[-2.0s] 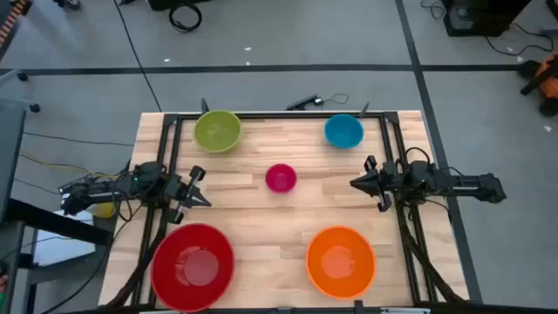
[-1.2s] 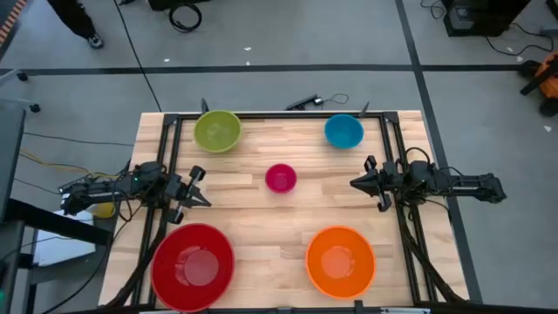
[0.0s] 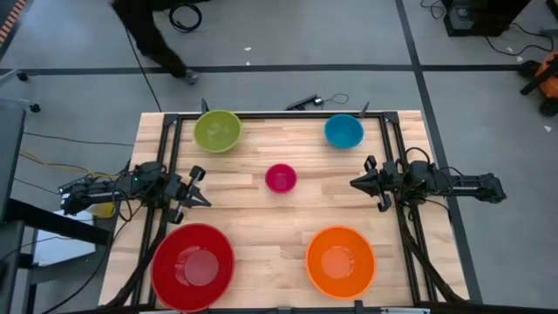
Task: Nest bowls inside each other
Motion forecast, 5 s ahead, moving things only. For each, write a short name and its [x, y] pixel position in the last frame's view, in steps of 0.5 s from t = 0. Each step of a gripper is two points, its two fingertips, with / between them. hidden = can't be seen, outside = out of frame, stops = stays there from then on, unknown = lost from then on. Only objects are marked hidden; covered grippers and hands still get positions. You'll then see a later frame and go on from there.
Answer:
robot's left gripper: [210, 206]/[210, 206] [215, 192]/[215, 192] [214, 183]/[214, 183] [204, 170]/[204, 170] [216, 158]/[215, 159] [229, 164]/[230, 167] [233, 171]/[232, 180] [245, 184]/[245, 192] [263, 184]/[263, 191] [270, 198]/[270, 205] [270, 197]/[270, 204]
robot's right gripper: [350, 184]/[350, 182] [350, 184]/[350, 182] [350, 184]/[350, 182] [353, 180]/[353, 179] [353, 154]/[352, 154] [343, 155]/[343, 155] [326, 183]/[328, 182] [344, 208]/[349, 204] [348, 227]/[354, 219] [349, 238]/[353, 228] [348, 237]/[351, 231]

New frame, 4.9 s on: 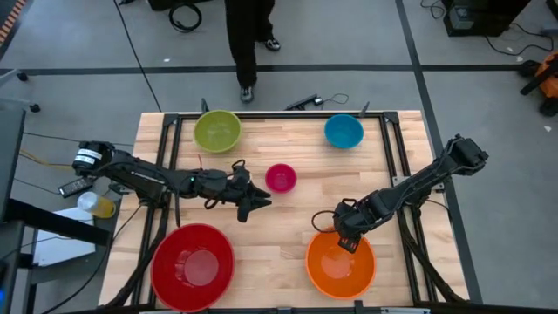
orange bowl: [341, 262] [320, 249] [257, 228] [232, 235] [216, 248] [201, 262] stops
robot's left gripper: [270, 195]/[271, 202] [262, 191]/[262, 197] [242, 164]/[241, 170] [230, 154]/[229, 161] [233, 162]/[233, 169] [230, 166]/[232, 172] [227, 155]/[233, 159] [230, 151]/[236, 155] [215, 136]/[221, 141] [207, 139]/[214, 144] [206, 140]/[213, 144]
robot's right gripper: [348, 238]/[352, 230] [335, 228]/[335, 227] [275, 204]/[276, 203] [223, 213]/[223, 213] [213, 226]/[215, 222] [220, 206]/[228, 197] [275, 166]/[281, 155] [272, 158]/[278, 148] [240, 132]/[248, 129] [233, 135]/[240, 134] [239, 135]/[239, 135]

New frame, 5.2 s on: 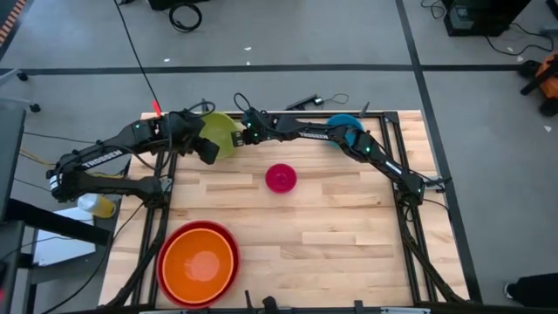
green bowl: [214, 135] [208, 134] [209, 133] [209, 133] [213, 157] [208, 170] [207, 172] [207, 172] [208, 171] [210, 177] [213, 178]
robot's left gripper: [206, 141]/[213, 145] [205, 140]/[212, 144] [207, 142]/[214, 147] [219, 150]/[224, 156] [232, 159]/[237, 166] [229, 156]/[234, 162] [217, 149]/[222, 155] [203, 166]/[209, 172] [203, 181]/[209, 186] [222, 187]/[226, 192] [230, 184]/[234, 189]
robot's right gripper: [243, 138]/[243, 138] [234, 132]/[238, 132] [227, 129]/[236, 131] [229, 129]/[239, 130] [228, 142]/[237, 142] [236, 156]/[236, 156] [239, 158]/[241, 157] [233, 173]/[241, 168] [224, 176]/[236, 167] [230, 168]/[243, 162] [226, 170]/[236, 162]

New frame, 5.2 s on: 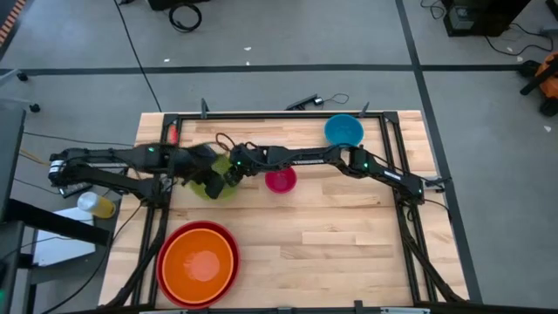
green bowl: [214, 178] [224, 188] [205, 237] [208, 253] [199, 263] stops
blue bowl: [344, 131] [344, 131] [344, 131] [344, 131] [344, 131] [344, 131] [344, 132] [345, 133] [345, 133] [342, 141] [326, 153]
robot's left gripper: [221, 177]/[226, 182] [214, 165]/[219, 170] [204, 144]/[208, 152] [208, 143]/[214, 150] [211, 145]/[217, 151] [223, 150]/[230, 155] [240, 146]/[246, 150] [245, 148]/[251, 152] [237, 147]/[243, 152] [231, 149]/[237, 154] [233, 153]/[238, 158]
robot's right gripper: [230, 172]/[240, 165] [235, 175]/[236, 175] [206, 211]/[207, 210] [209, 227]/[211, 221] [227, 209]/[235, 194] [285, 173]/[292, 162] [328, 150]/[337, 142] [333, 145]/[337, 142] [329, 147]/[330, 146] [326, 154]/[327, 153] [320, 159]/[321, 158]

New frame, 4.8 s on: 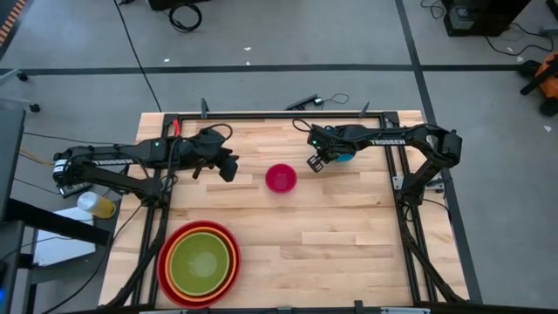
blue bowl: [340, 146] [305, 162] [262, 166] [228, 185] [217, 201] [208, 217] [207, 215] [207, 214] [209, 215] stops
small pink bowl: [281, 178] [275, 181] [233, 205] stops
robot's left gripper: [232, 150]/[238, 156] [225, 154]/[231, 160] [219, 151]/[224, 157] [208, 145]/[213, 151] [207, 143]/[212, 148] stops
robot's right gripper: [323, 155]/[323, 154] [292, 172]/[292, 171] [257, 179]/[258, 178] [226, 204]/[226, 203] [223, 220]/[223, 219] [217, 235]/[216, 233] [216, 231]/[216, 230] [217, 231]/[216, 230] [221, 233]/[220, 232] stops

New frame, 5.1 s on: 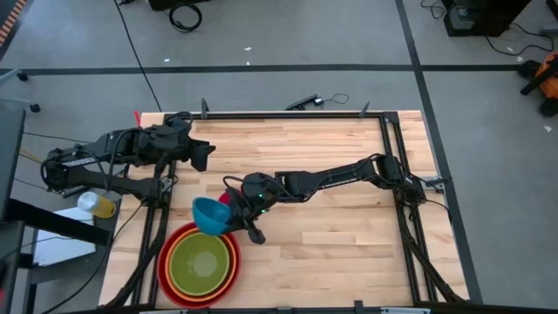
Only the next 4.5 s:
orange bowl: [201, 263] [201, 263] [201, 263] [199, 268] [196, 274] stops
green bowl: [199, 263] [199, 263] [199, 263] [198, 268] [197, 275] stops
blue bowl: [212, 216] [216, 219] [215, 222] [206, 233] [201, 257] [195, 275] stops
small pink bowl: [233, 205] [233, 205] [233, 205] [233, 205] [233, 205] [233, 205] [233, 205] [230, 205] [225, 205] [221, 206]
robot's left gripper: [209, 143]/[215, 147] [213, 145]/[219, 149] [214, 146]/[221, 150] [214, 146]/[221, 150] [215, 148]/[221, 152] [215, 153]/[221, 156] [210, 165]/[217, 169] [220, 174]/[226, 179] [217, 171]/[223, 174] [212, 147]/[215, 151]
robot's right gripper: [222, 234]/[222, 233] [226, 237]/[226, 235] [231, 234]/[230, 233] [216, 249]/[216, 247] [216, 263]/[214, 257] [219, 223]/[221, 211] [255, 191]/[261, 182] [252, 195]/[258, 186] [243, 201]/[249, 193] [243, 197]/[243, 196]

